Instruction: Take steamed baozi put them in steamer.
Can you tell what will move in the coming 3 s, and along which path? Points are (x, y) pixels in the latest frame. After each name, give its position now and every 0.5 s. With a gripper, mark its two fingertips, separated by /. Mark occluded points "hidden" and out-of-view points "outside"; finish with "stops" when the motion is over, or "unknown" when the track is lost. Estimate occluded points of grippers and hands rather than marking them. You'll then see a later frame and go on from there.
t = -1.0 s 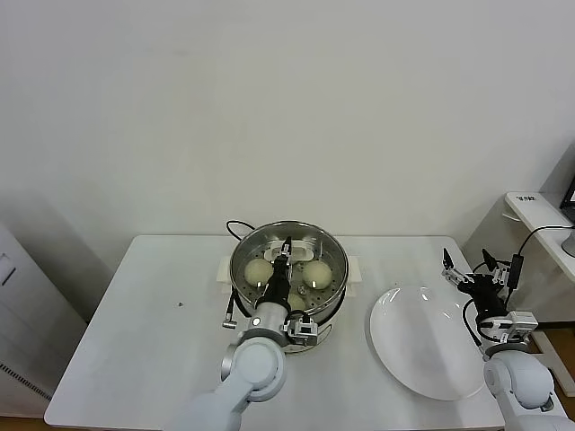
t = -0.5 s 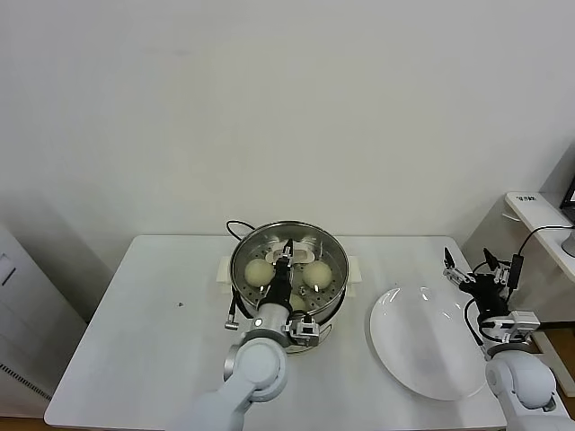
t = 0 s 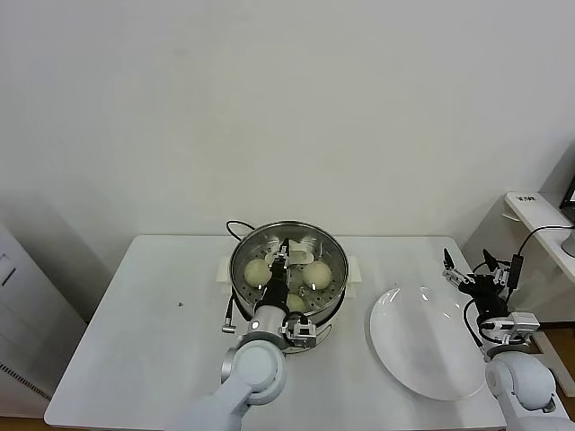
robot's left gripper: (285, 241)/(286, 245) (280, 243)/(288, 265) (202, 210)/(239, 230) (145, 249)/(182, 253) (144, 277)/(179, 278) (144, 299)/(178, 300) (142, 303)/(176, 304)
robot's right gripper: (489, 253)/(452, 250) (489, 253)/(453, 250) (480, 261)/(444, 258) (469, 272)/(434, 271) (458, 288)/(424, 289) (454, 301)/(420, 302) (455, 303)/(421, 304)

